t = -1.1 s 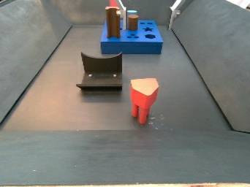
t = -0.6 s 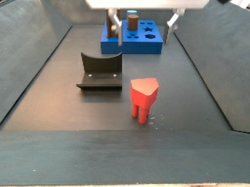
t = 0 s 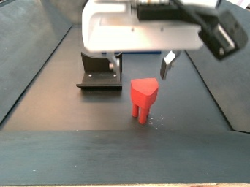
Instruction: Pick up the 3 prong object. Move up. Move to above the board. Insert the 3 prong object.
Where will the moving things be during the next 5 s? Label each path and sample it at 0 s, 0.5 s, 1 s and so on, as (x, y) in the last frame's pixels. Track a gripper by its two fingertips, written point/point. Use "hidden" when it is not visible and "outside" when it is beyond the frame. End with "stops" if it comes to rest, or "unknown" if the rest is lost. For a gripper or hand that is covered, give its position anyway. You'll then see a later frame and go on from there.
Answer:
red three-prong object: (144, 98) (144, 98) (144, 98) (146, 98) (144, 94) (148, 78) (153, 53) (159, 19) (154, 2) (149, 0) hidden
gripper: (122, 81)/(160, 80) (124, 96)/(160, 93) (131, 96)/(153, 95) (136, 95)/(153, 94) (135, 92)/(151, 91) (136, 76)/(154, 75) (141, 51)/(160, 51) (148, 15)/(170, 15) outside outside outside

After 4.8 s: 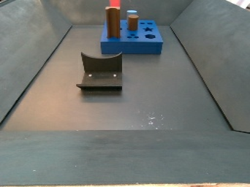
red three-prong object: hidden hidden hidden hidden (135, 2) (133, 8) (130, 17) (129, 22) (134, 21) (133, 25) (133, 29)
gripper: outside outside outside outside outside (132, 7)/(140, 9) (129, 17)/(136, 20) (127, 18)/(133, 21) (134, 17)/(139, 20) (133, 21)/(138, 24) (133, 26)/(138, 29)

